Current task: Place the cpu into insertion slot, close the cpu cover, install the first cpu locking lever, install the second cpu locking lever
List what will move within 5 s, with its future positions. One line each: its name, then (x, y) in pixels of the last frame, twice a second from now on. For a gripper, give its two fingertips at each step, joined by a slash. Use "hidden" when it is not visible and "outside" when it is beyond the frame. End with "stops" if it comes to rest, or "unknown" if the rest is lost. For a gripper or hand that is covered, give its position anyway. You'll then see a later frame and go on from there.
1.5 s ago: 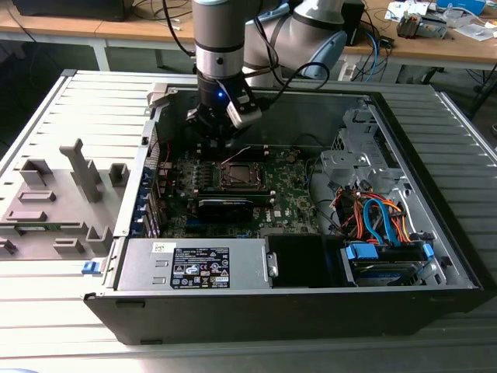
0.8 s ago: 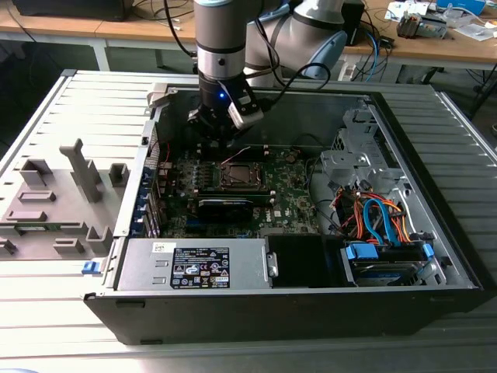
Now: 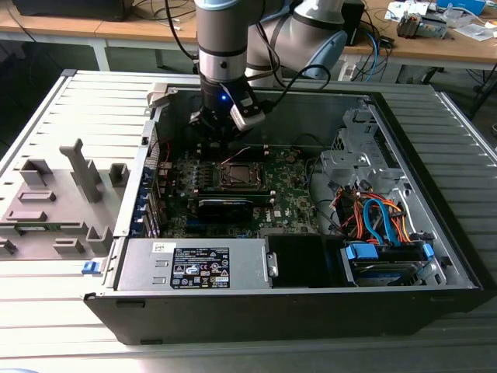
gripper: (224, 155)/(224, 155) (225, 155)/(224, 155) (225, 156)/(225, 156) (226, 157)/(225, 157) (226, 158)/(226, 158) (228, 159)/(227, 159) (231, 159)/(230, 159) (234, 160)/(234, 160) (236, 160)/(236, 160) (238, 160)/(238, 160) (240, 161)/(240, 161)

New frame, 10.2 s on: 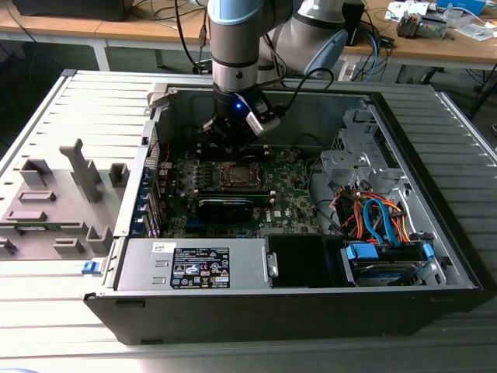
gripper: (235, 160)/(235, 160) (231, 159)/(231, 159) (230, 159)/(230, 159) (230, 160)/(230, 160) (231, 161)/(231, 161) (234, 161)/(234, 161) (240, 161)/(239, 161) (244, 161)/(243, 161) (246, 161)/(245, 161) stops

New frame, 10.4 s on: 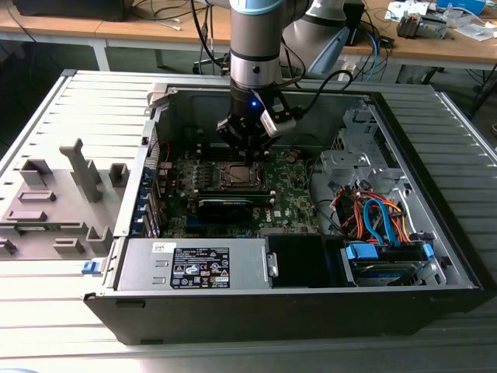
gripper: (249, 165)/(249, 165) (249, 165)/(249, 165) (252, 169)/(252, 169) (255, 172)/(255, 172) (256, 173)/(256, 173) (257, 176)/(256, 176) (257, 180)/(257, 180) (254, 177)/(254, 177) (251, 179)/(250, 179) (247, 182)/(246, 182) (241, 184)/(240, 184)

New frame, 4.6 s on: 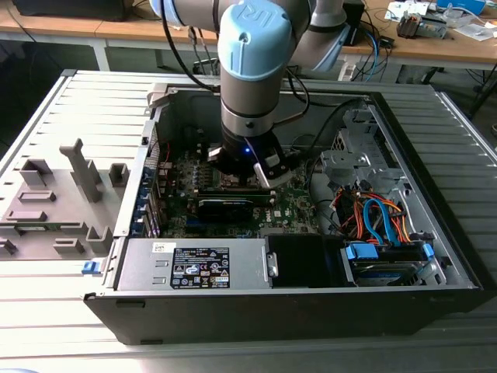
gripper: (245, 182)/(245, 182) (240, 184)/(239, 184) (236, 185)/(236, 185) (234, 185)/(234, 185) (231, 186)/(230, 186) (228, 187)/(227, 187) (224, 186)/(224, 187) (222, 187)/(221, 187) (219, 187)/(219, 187) stops

